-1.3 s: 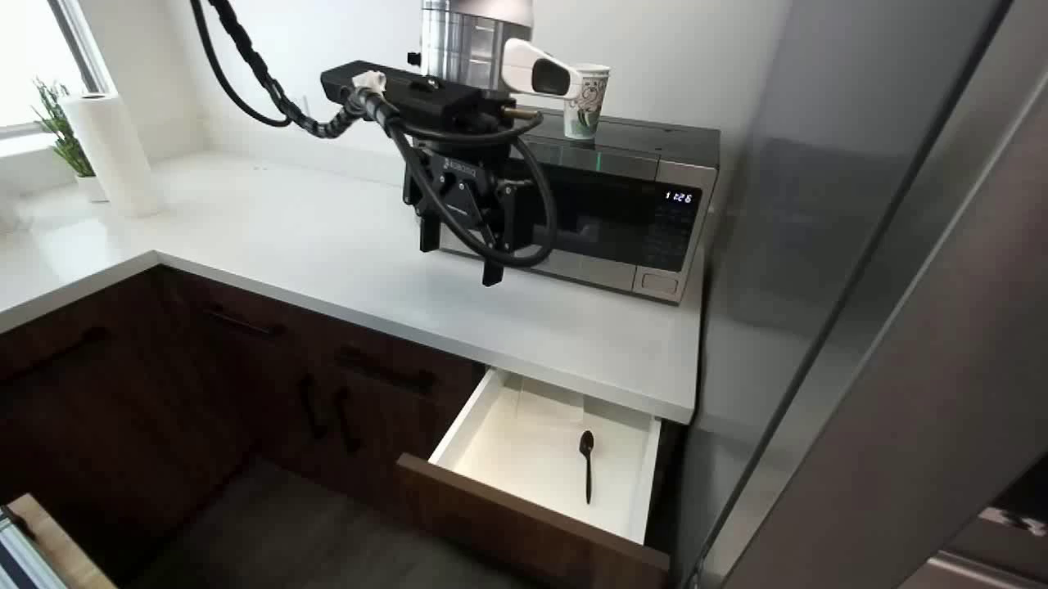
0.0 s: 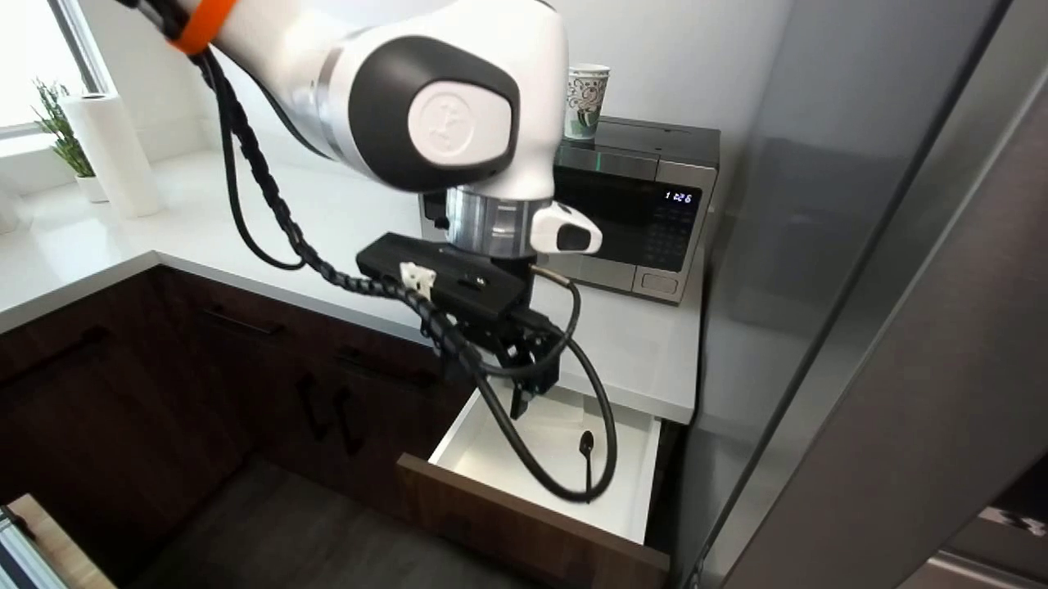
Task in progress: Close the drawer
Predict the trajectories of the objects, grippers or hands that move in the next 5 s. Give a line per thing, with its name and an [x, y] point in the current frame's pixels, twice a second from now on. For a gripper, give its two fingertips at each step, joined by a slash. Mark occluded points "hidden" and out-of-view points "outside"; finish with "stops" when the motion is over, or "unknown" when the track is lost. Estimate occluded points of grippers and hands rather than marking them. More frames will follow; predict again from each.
dark wooden drawer with white interior: [539, 476] [539, 476] [539, 476] [539, 476] [539, 476] [540, 474] [546, 465] [552, 455] [560, 442] [571, 425] [575, 420]
gripper: [518, 411]/[452, 378] [528, 497]/[461, 458] [526, 508]/[460, 472] [500, 557]/[464, 537] [487, 541]/[486, 541] [495, 514]/[494, 514] [512, 477]/[511, 477] [519, 459]/[518, 459] [522, 444]/[522, 444] [523, 414]/[522, 414] [525, 400]/[525, 400]

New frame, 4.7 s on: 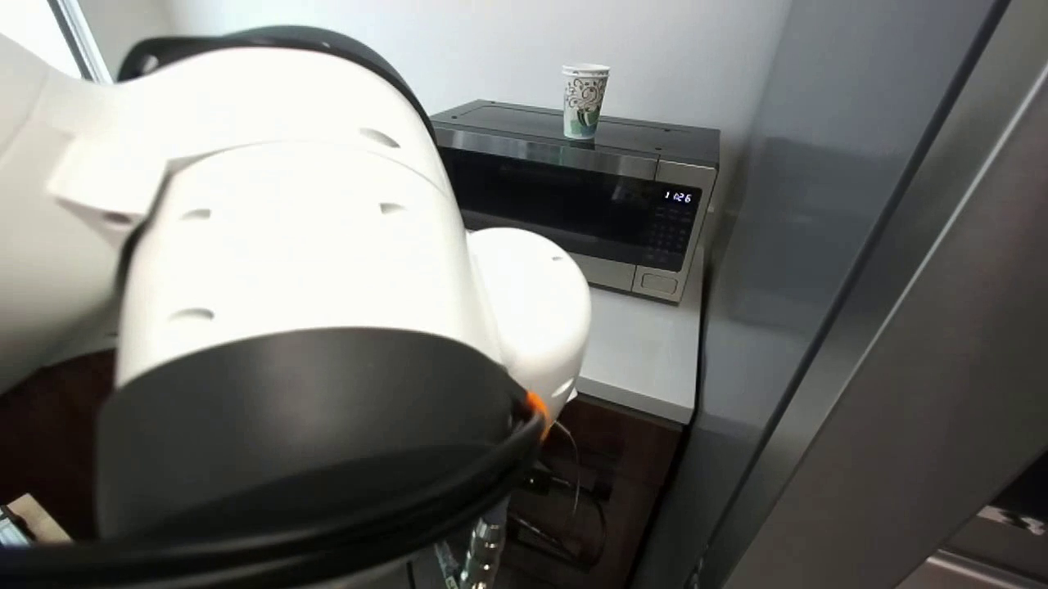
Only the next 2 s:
gripper: [524, 408]/[523, 408] [524, 400]/[524, 400] [519, 399]/[503, 397] [520, 388]/[474, 387] [471, 370]/[417, 364]

